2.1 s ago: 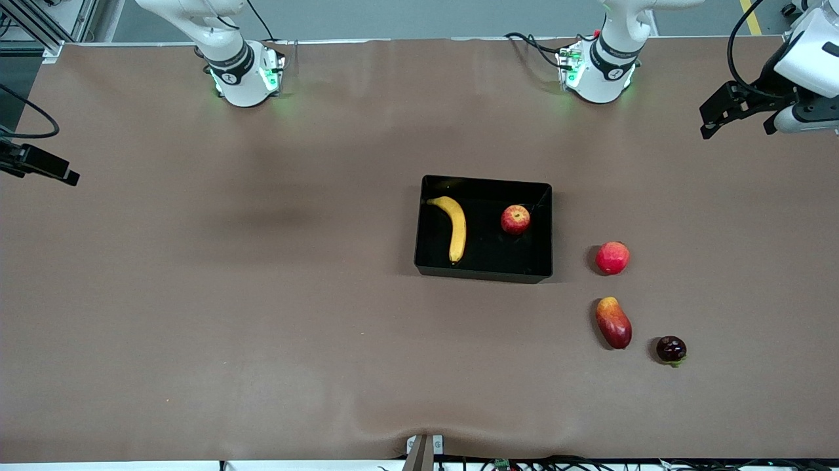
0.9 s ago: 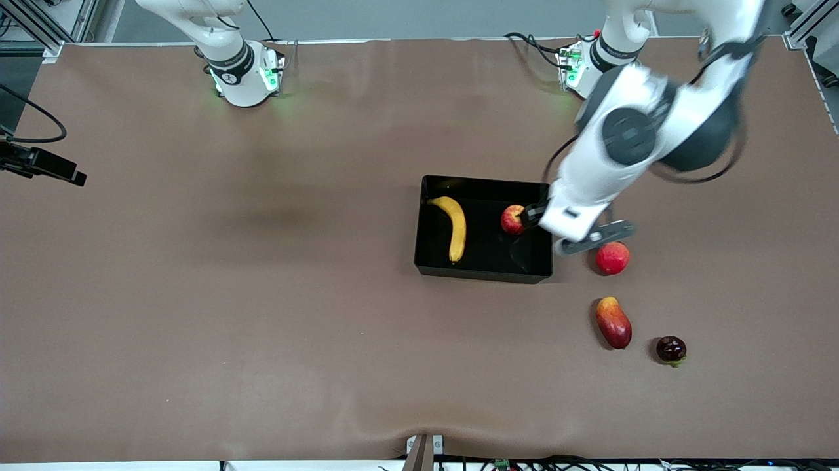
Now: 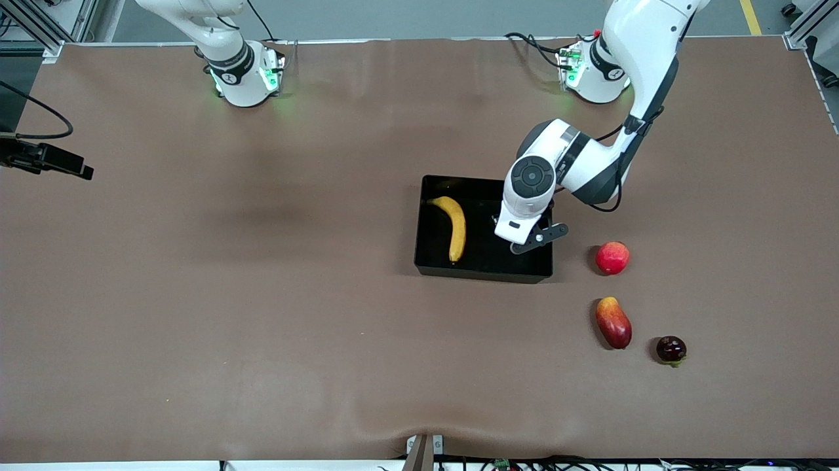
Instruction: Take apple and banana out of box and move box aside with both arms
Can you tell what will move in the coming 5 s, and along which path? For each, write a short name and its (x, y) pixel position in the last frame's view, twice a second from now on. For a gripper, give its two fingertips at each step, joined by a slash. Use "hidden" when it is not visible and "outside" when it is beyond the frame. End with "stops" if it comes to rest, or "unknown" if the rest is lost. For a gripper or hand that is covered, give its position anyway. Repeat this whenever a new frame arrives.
robot's left gripper: (502, 226)/(535, 212) (503, 224)/(532, 212) (500, 232)/(526, 221) (578, 249)/(611, 240) (671, 267)/(703, 259) (694, 279)/(723, 276) (690, 288)/(721, 287) (668, 278)/(709, 280) (561, 255)/(601, 256) (469, 238)/(506, 240) (451, 242)/(482, 242)
robot's right gripper: (42, 169)/(90, 175) (53, 169)/(100, 173) (64, 172)/(111, 174) (75, 174)/(123, 174) (73, 175)/(121, 173) (69, 176)/(117, 174) (41, 175)/(89, 172) (45, 179)/(91, 175) (83, 190)/(130, 186) (113, 212)/(155, 207) (133, 212)/(172, 206)

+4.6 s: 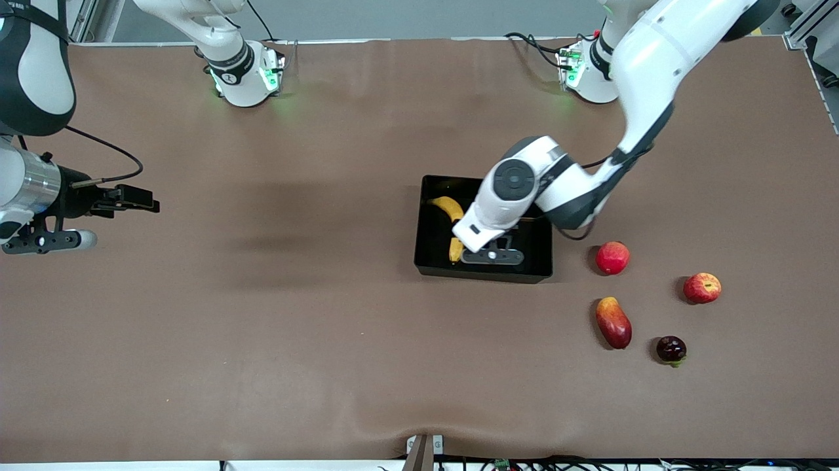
yellow banana: (452, 226) (452, 226) (473, 243) (494, 259) (569, 258) (645, 257) (674, 253) (670, 260) (651, 272) stops
black box: (484, 229) (484, 229) (482, 236) (481, 242) (481, 242) (481, 242) (481, 242) (476, 247) (440, 264) (344, 271) (243, 277)
robot's left gripper: (461, 238)/(496, 239) (453, 243)/(478, 242) (457, 252)/(471, 250) (500, 281)/(516, 278) (599, 295)/(616, 291) (686, 283)/(704, 282) (673, 271)/(689, 272) (666, 278)/(681, 284) (643, 290)/(660, 297) (651, 297)/(689, 312) (697, 275)/(748, 282)
robot's right gripper: (114, 213)/(157, 207) (141, 212)/(179, 206) (204, 224)/(240, 216) (315, 215)/(352, 211) (386, 207)/(422, 202) (396, 253)/(433, 246) (402, 251)/(428, 247) (411, 251)/(413, 251) (368, 262)/(369, 262) (283, 278)/(285, 278) (178, 273)/(179, 273)

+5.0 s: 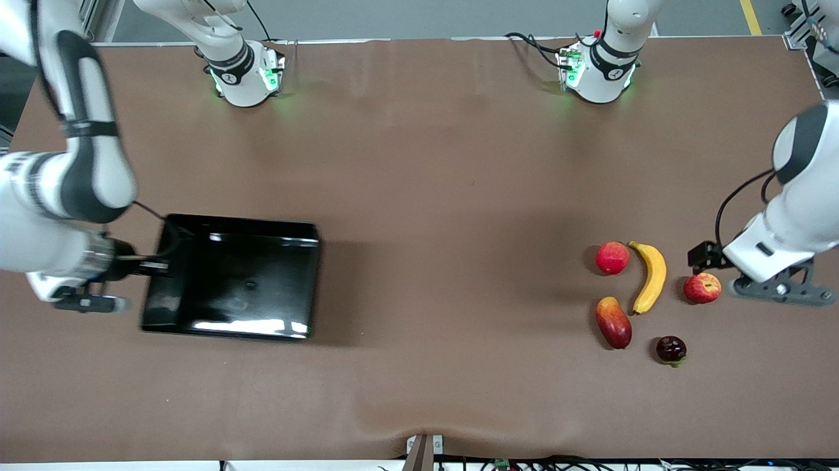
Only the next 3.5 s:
black box: (233, 277) (189, 283) (165, 288) stops
robot's left gripper: (698, 270)/(751, 276) (719, 217)/(777, 218) (698, 198)/(759, 199) (712, 170)/(771, 164) (707, 152)/(765, 146) (728, 145)/(782, 137) (738, 144)/(793, 135) (738, 136)/(794, 127)
robot's right gripper: (168, 272)/(169, 272) (106, 271)/(107, 271) (109, 285)/(110, 285) (99, 292)/(116, 291) (88, 324)/(128, 318) (91, 272)/(135, 272) (81, 199)/(126, 203) (62, 161)/(110, 166)

